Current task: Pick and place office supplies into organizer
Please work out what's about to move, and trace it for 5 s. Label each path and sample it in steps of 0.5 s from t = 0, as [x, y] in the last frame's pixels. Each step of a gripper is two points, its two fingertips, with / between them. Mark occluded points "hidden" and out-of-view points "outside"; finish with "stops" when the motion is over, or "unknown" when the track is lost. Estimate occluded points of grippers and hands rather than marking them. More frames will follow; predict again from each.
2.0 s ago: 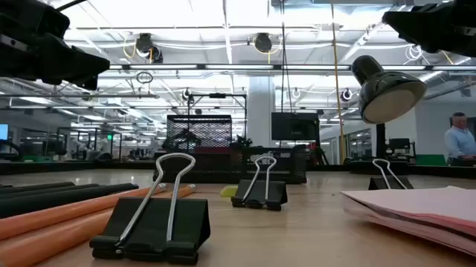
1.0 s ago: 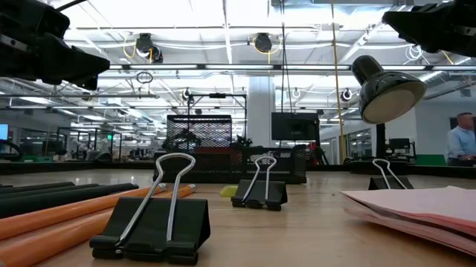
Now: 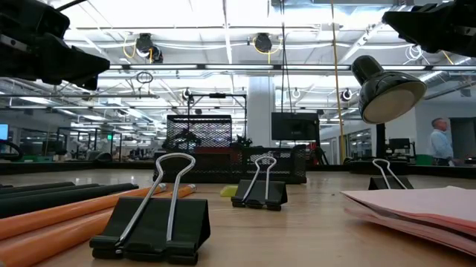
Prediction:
robot's left gripper: [110, 64]/[106, 63] [110, 64]/[106, 63] [110, 64]/[106, 63] [110, 64]/[106, 63] [111, 57]/[107, 56] [111, 52]/[108, 50] [114, 45]/[111, 43] [126, 56]/[125, 55] stops
robot's right gripper: [384, 15]/[384, 15] [384, 15]/[384, 15] [384, 15]/[384, 15] [384, 15]/[384, 15] [384, 15]/[384, 15] [384, 14]/[384, 14] [378, 19]/[378, 19] [363, 21]/[360, 24] [329, 12]/[323, 20] [326, 71]/[320, 75] [371, 94]/[358, 103]

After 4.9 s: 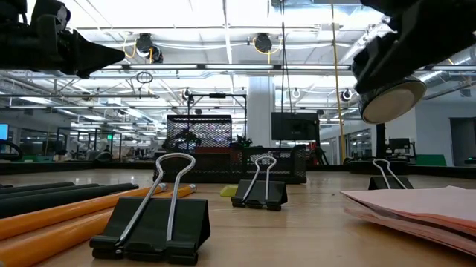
black binder clip: [390, 180] [390, 180] [390, 180] [390, 180] [390, 180] [390, 180] [387, 177] [345, 152] [250, 106] [196, 115] [200, 157]
robot's right gripper: [367, 84]/[354, 92] [369, 111]/[356, 123] [377, 146]/[360, 156] [375, 158]/[359, 166] [375, 158]/[359, 166] [371, 160]/[362, 164] [373, 161]/[372, 161] [335, 128]/[334, 128] [238, 58]/[238, 58] [199, 103]/[199, 103] [203, 142]/[203, 142]

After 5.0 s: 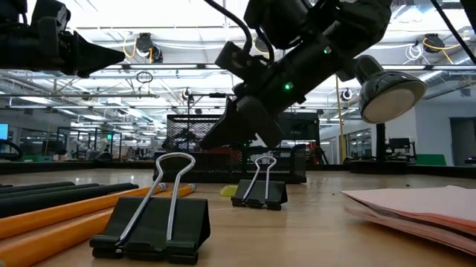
black binder clip: [200, 157] [199, 168] stops
black binder clip: [260, 188] [260, 188] [260, 188] [260, 188] [260, 188] [260, 188] [260, 188] [260, 188] [254, 174] [246, 156] [232, 159]
robot's right gripper: [203, 142]/[203, 142] [203, 144]/[204, 141] [203, 109]/[206, 106] [259, 35]/[253, 44] [259, 79]/[253, 89] [252, 115]/[251, 130] [259, 156]/[257, 167] [255, 156]/[254, 165] [258, 166]/[258, 168] [246, 133]/[246, 133] [202, 36]/[202, 37]

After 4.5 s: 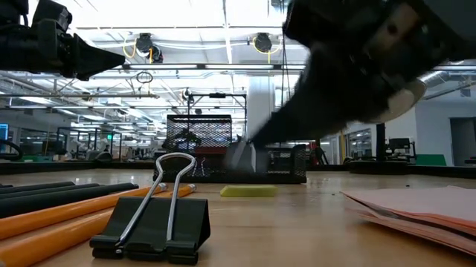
black binder clip: [246, 156] [232, 159] [217, 161] [206, 163] stops
robot's right gripper: [246, 133]/[246, 133] [202, 36]/[202, 37] [196, 116]/[196, 116] [206, 144]/[206, 144] [205, 145]/[208, 144] [206, 126]/[211, 123] [207, 53]/[214, 55] [212, 49]/[217, 52] [210, 5]/[211, 27] outside outside/[165, 19]

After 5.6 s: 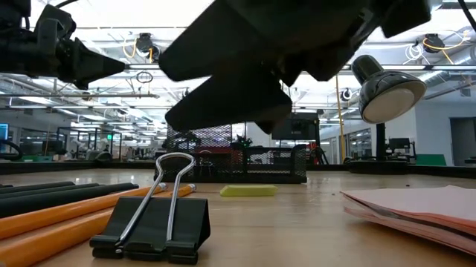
black binder clip: [152, 220] [152, 220] [152, 220] [152, 220] [161, 207] [152, 41] [168, 59] [193, 131] [207, 153] [214, 163] [217, 164]
robot's right gripper: [165, 66]/[170, 110] [148, 34]/[166, 90] [145, 126]/[165, 157] [154, 148]/[171, 168] [165, 162]/[168, 166] [158, 15]/[158, 16] [171, 51]/[171, 51] [194, 120]/[194, 120] [211, 141]/[211, 141] [207, 138]/[210, 137] [192, 71]/[199, 74]

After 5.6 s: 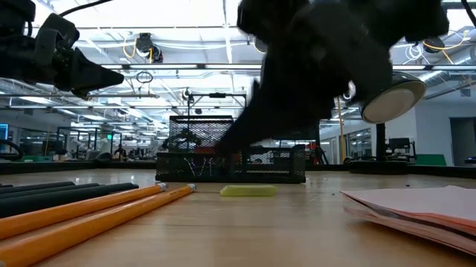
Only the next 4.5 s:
yellow eraser: [248, 191] [248, 191] [248, 191] [248, 191] [248, 191] [235, 184] [194, 134] [186, 125] [199, 144] [204, 150]
robot's right gripper: [213, 144]/[218, 143] [239, 189]/[243, 180] [257, 212]/[256, 205] [262, 216]/[259, 210] [267, 217]/[264, 210] [239, 183]/[238, 181] [194, 125]/[196, 125] [188, 121]/[191, 121] [199, 139]/[202, 138] [205, 145]/[208, 144]

